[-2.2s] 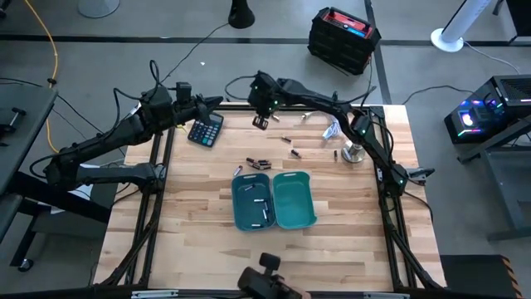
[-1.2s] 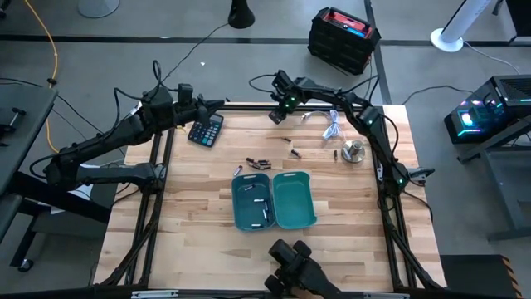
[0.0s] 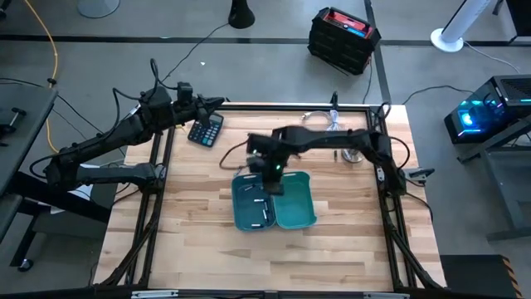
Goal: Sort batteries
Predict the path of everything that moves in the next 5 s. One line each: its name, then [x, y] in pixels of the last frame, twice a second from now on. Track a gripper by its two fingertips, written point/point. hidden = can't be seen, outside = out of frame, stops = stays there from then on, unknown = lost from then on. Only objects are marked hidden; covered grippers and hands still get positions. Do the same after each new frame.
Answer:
silver battery: hidden hidden [259, 192] [258, 194] [258, 194] [258, 194] [258, 194] [258, 196] [259, 205] [259, 209] [258, 211]
silver battery: [259, 200] [259, 200] [257, 207] [252, 223] [252, 223] [252, 223] [251, 223] [250, 224] [246, 224] stops
silver battery: [266, 206] [266, 206] [266, 206] [266, 206] [266, 206] [266, 206] [264, 207] [260, 208] [250, 210] stops
silver battery: [265, 215] [265, 215] [265, 215] [265, 215] [265, 215] [265, 215] [263, 216] [258, 217] [251, 220] stops
robot's left gripper: [223, 99]/[223, 99] [224, 100]/[224, 100] [234, 140]/[235, 142] [230, 162]/[233, 164] [234, 168]/[236, 169] [237, 170]/[240, 172] [232, 170]/[234, 173] [226, 169]/[226, 169] [231, 160]/[231, 160] [241, 182]/[241, 182] [240, 185]/[240, 185]
robot's right gripper: [265, 189]/[265, 189] [262, 203]/[261, 196] [288, 186]/[287, 179] [316, 178]/[319, 173] [310, 179]/[315, 176] [307, 174]/[312, 172] [307, 172]/[312, 169] [307, 172]/[312, 168] [306, 171]/[311, 167] [300, 171]/[304, 167] [295, 173]/[298, 169]

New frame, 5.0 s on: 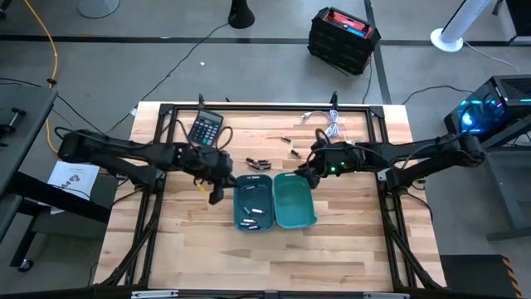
dark teal container: [253, 203] [253, 203] [274, 207] [282, 209] stops
green container: [294, 200] [294, 200] [314, 202] [323, 203] stops
silver battery: [258, 211] [258, 211] [275, 214] [284, 215] stops
silver battery: [251, 187] [251, 187] [269, 194] [280, 201] [283, 202] [283, 199] [286, 198] [288, 197] stops
silver battery: [245, 224] [245, 224] [264, 226] [273, 227] stops
silver battery: [246, 211] [244, 213] [264, 214] [277, 214] stops
silver battery: [249, 221] [249, 221] [266, 223] [275, 223] stops
silver battery: [253, 227] [253, 227] [272, 231] [279, 232] stops
robot's left gripper: [240, 185]/[240, 185] [226, 174]/[226, 174] [250, 199]/[250, 199] [249, 180]/[249, 180] [246, 176]/[248, 183] [243, 182]/[245, 187] [257, 173]/[257, 174] [287, 182]/[287, 191] [261, 144]/[264, 153] [247, 160]/[250, 167] [247, 161]/[250, 168]
robot's right gripper: [295, 173]/[298, 169] [286, 177]/[286, 177] [313, 168]/[313, 168] [314, 166]/[314, 166] [316, 164]/[316, 164] [317, 162]/[317, 162] [318, 162]/[318, 162] [317, 160]/[317, 160] [321, 154]/[329, 151] [326, 153]/[335, 152] [325, 157]/[333, 157]

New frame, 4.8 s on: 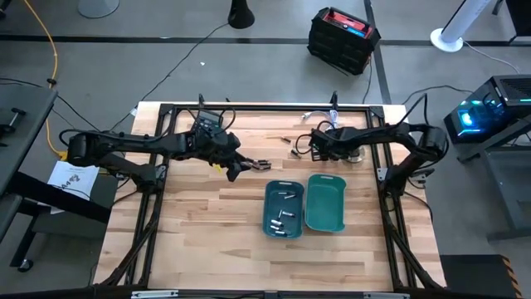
black battery: [251, 160] [251, 160] [251, 160] hidden hidden hidden hidden hidden [319, 201] [322, 200] [319, 192]
robot's left gripper: [247, 161]/[250, 168] [248, 156]/[251, 163] [244, 141]/[248, 148] [243, 147]/[246, 155] [256, 154]/[254, 164] [253, 158]/[251, 165] [249, 156]/[249, 157] [279, 178]/[279, 179] [319, 188]/[318, 194] [278, 152]/[279, 162] [257, 168]/[259, 177]
robot's right gripper: [327, 158]/[336, 157] [325, 158]/[326, 158] [312, 176]/[312, 176] [320, 212]/[326, 208] [311, 201]/[319, 195] [308, 199]/[316, 194] [308, 198]/[315, 193] [318, 164]/[326, 159] [322, 155]/[331, 150] [320, 163]/[328, 159] [316, 164]/[325, 160]

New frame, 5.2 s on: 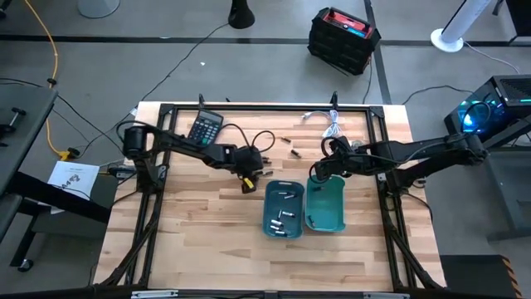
black battery: hidden hidden hidden [329, 207] [329, 206] [329, 204] [328, 202] [326, 201] [325, 199] [326, 195] [327, 193]
black battery: [268, 174] [272, 176] hidden hidden hidden hidden hidden hidden [325, 189] stops
robot's left gripper: [254, 171]/[256, 179] [272, 157]/[273, 158] [311, 182]/[310, 185] [301, 164]/[301, 172] [266, 159]/[266, 166] [265, 162]/[265, 169] [265, 171]/[265, 172] [301, 172]/[301, 174] [319, 181]/[318, 190] [265, 148]/[266, 156] [263, 157]/[264, 165]
robot's right gripper: [316, 164]/[325, 160] [314, 162]/[323, 159] [315, 150]/[323, 147] [318, 147]/[325, 144] [319, 146]/[327, 142] stops

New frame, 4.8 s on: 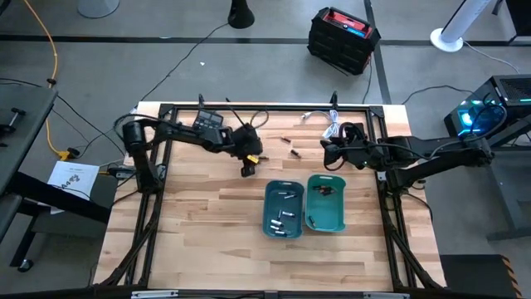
black battery: [264, 159] hidden hidden hidden [324, 221] [323, 223] stops
black battery: [295, 154] [295, 154] [295, 154] [295, 154] hidden hidden hidden hidden hidden hidden [316, 203]
robot's left gripper: [259, 155]/[260, 163] [262, 167]/[262, 168] [286, 167]/[286, 167] [320, 193]/[320, 195] [293, 165]/[293, 172] [251, 140]/[253, 146] [242, 142]/[245, 146] [241, 138]/[244, 143] [238, 129]/[242, 133] stops
robot's right gripper: [321, 142]/[329, 139] [320, 143]/[328, 141] [321, 141]/[329, 139] [319, 140]/[327, 138] [317, 142]/[325, 140] [299, 154]/[308, 151] [290, 155]/[297, 151] [304, 154]/[305, 153] [317, 181]/[319, 180] [310, 183]/[317, 179] [285, 139]/[292, 135]

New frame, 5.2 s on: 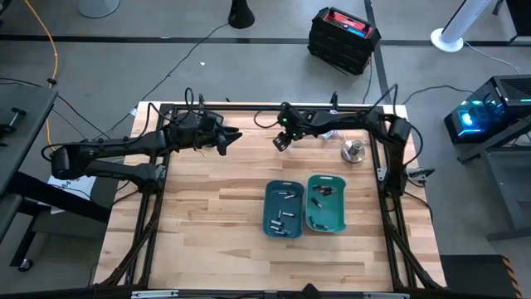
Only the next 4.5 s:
dark teal container: [283, 209] [283, 209] [283, 209] [283, 209] [283, 209] [283, 209] [277, 208] [258, 208] [248, 208] [248, 208]
green container: [325, 203] [325, 203] [325, 203] [325, 203] [326, 203] [326, 203] [319, 203] [297, 197] [285, 194] [285, 194]
black battery: [311, 220] [311, 220] [311, 220] [311, 220] [312, 220] [312, 221] [306, 219] [294, 216] [285, 212] [283, 211]
black battery: [318, 188] [318, 188] [318, 188] hidden hidden [318, 188] [312, 188] [289, 183] [276, 180] [276, 180]
black battery: [327, 193] [327, 193] [327, 193] hidden hidden hidden hidden [285, 184] stops
black battery: [325, 189] [325, 189] [325, 189] hidden hidden hidden hidden [284, 181] stops
black battery: [321, 226] [321, 226] [321, 226] [321, 226] [321, 226] [321, 226] [315, 225] [300, 218] [289, 209] [288, 206]
black battery: [316, 203] [316, 203] [316, 203] hidden hidden [317, 203] [312, 200] [294, 192] [284, 188] [284, 188]
silver battery: [288, 214] [288, 214] [288, 214] [288, 214] [288, 214] [288, 214] [283, 213] [266, 211] [256, 210] [256, 210]
silver battery: [283, 193] [283, 193] [283, 193] [283, 193] [283, 193] [283, 193] [278, 193] [257, 192] [245, 192] [245, 192]
silver battery: [290, 196] [290, 196] [290, 196] [290, 196] [290, 196] [290, 196] [285, 197] [263, 194] [252, 194] [252, 194]
silver battery: [275, 227] [275, 227] [275, 227] [275, 227] [275, 227] [275, 227] [272, 226] [257, 227] [249, 228] [249, 228]
silver battery: [280, 214] [280, 214] [280, 214] [280, 214] [280, 214] [280, 214] [275, 214] [254, 215] [241, 217] [241, 218]
silver battery: [277, 223] [277, 223] [277, 223] [277, 223] [277, 223] [277, 223] [273, 221] [257, 223] [248, 225] [248, 225]
silver battery: [280, 233] [280, 233] [280, 233] [280, 233] [280, 233] [280, 233] [277, 232] [264, 231] [256, 231] [256, 231]
robot's left gripper: [239, 130]/[242, 134] [239, 130]/[242, 134] [238, 128]/[241, 132] [238, 129]/[241, 131] [241, 131]/[243, 135] [241, 156]/[241, 157] [223, 193]/[223, 193] [223, 191]/[223, 191] [209, 177]/[209, 177] [218, 207]/[218, 207]
robot's right gripper: [280, 139]/[286, 134] [284, 145]/[289, 141] [295, 145]/[295, 145] [323, 191]/[323, 191] [323, 206]/[328, 203] [349, 202]/[351, 200] [348, 205]/[348, 205] [313, 195]/[313, 195] [308, 183]/[308, 183] [304, 187]/[304, 187]

